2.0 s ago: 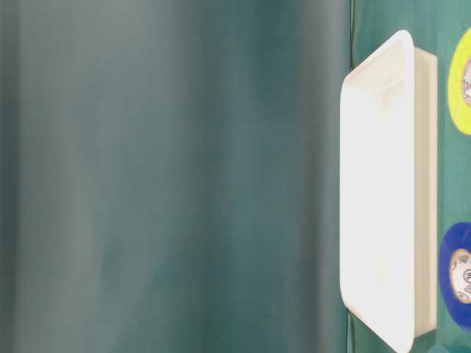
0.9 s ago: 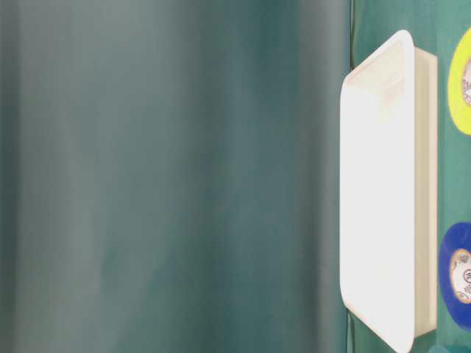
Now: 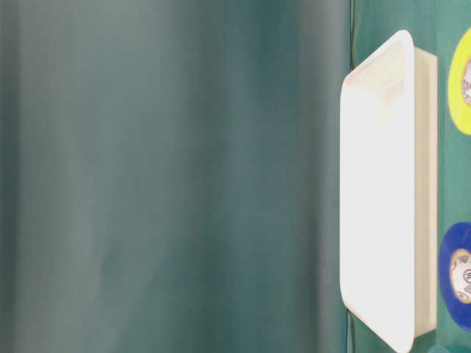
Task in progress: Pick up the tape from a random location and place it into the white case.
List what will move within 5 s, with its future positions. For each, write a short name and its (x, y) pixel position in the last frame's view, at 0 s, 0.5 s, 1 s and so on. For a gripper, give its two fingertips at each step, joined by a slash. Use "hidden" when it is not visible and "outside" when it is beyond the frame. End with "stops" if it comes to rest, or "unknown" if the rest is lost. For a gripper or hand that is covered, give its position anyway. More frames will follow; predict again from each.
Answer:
black robot gripper: outside outside outside (100, 267)/(74, 307) (104, 260)/(79, 298) (127, 259)/(105, 295) (162, 275)/(143, 303) (197, 298)/(181, 311) (210, 307)/(193, 313) (202, 303)/(181, 307) (202, 303)/(180, 307)

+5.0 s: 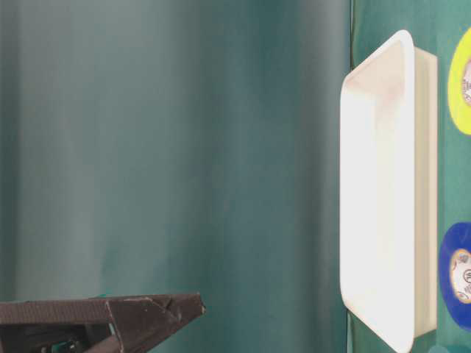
black robot gripper: (202, 303)/(180, 307) (256, 303)/(241, 309) (385, 301)/(376, 309) (470, 294)/(462, 303) outside outside outside outside outside outside (401, 318)/(390, 325)

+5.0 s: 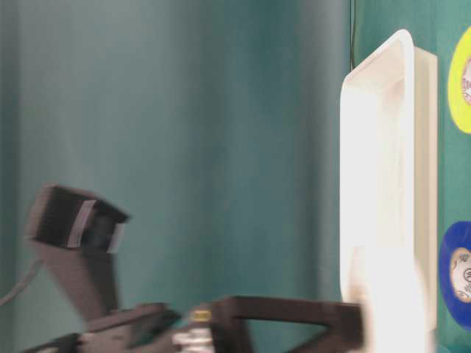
white tape roll: (390, 315) (185, 305) (78, 312) (77, 311) (83, 304) (113, 277) (137, 267) (150, 260) (161, 206) (166, 189) (186, 193)
black robot gripper: (401, 318)/(390, 325) (215, 309)/(195, 313) (123, 310)/(101, 315) (122, 309)/(101, 314) (124, 302)/(103, 308) (137, 276)/(119, 292) (149, 268)/(135, 288) (161, 263)/(150, 282) (169, 209)/(163, 229) (173, 192)/(168, 212) (194, 196)/(188, 215)

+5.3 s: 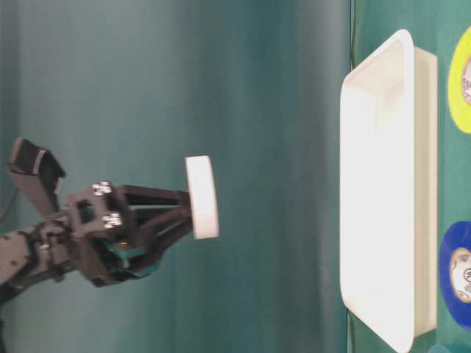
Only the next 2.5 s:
white tape roll: (202, 197) (318, 201) (373, 203) (382, 203) (391, 203) (400, 204)
black robot gripper: (209, 199)/(203, 218) (326, 204)/(318, 222) (379, 208)/(371, 224) (382, 205)/(370, 225) (384, 201)/(370, 225) (387, 198)/(369, 225)

